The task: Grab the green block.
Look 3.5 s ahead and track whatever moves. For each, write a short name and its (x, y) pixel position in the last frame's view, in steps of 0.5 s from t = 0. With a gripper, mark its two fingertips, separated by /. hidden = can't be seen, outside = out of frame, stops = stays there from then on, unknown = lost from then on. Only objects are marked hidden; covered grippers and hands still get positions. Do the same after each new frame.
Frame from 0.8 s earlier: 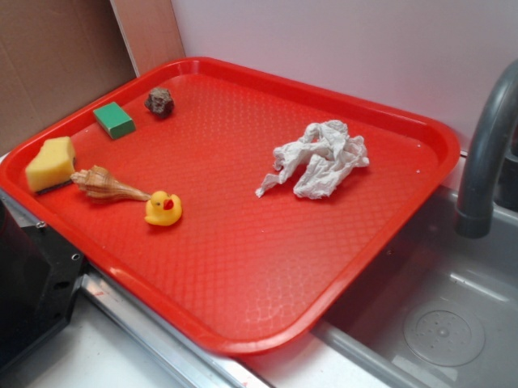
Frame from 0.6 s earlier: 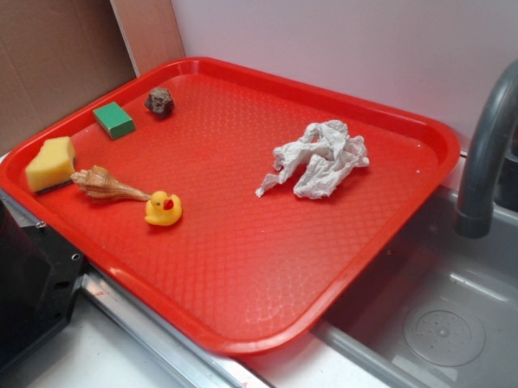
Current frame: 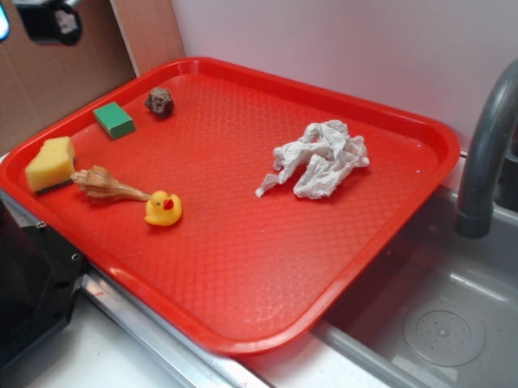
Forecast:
green block: (114, 120) (114, 120) (114, 120) (114, 120) (114, 120) (108, 123) (76, 137) (45, 151)
yellow sponge: (51, 165) (51, 165) (51, 165) (51, 165) (51, 165) (51, 166) (49, 173) (47, 180)
robot's right gripper: (2, 37)/(61, 37) (52, 84)/(113, 69) (85, 110)/(139, 94) (76, 124)/(128, 107) (95, 134)/(145, 117) (97, 136)/(147, 119) (70, 143)/(115, 129) (22, 169)/(56, 161)

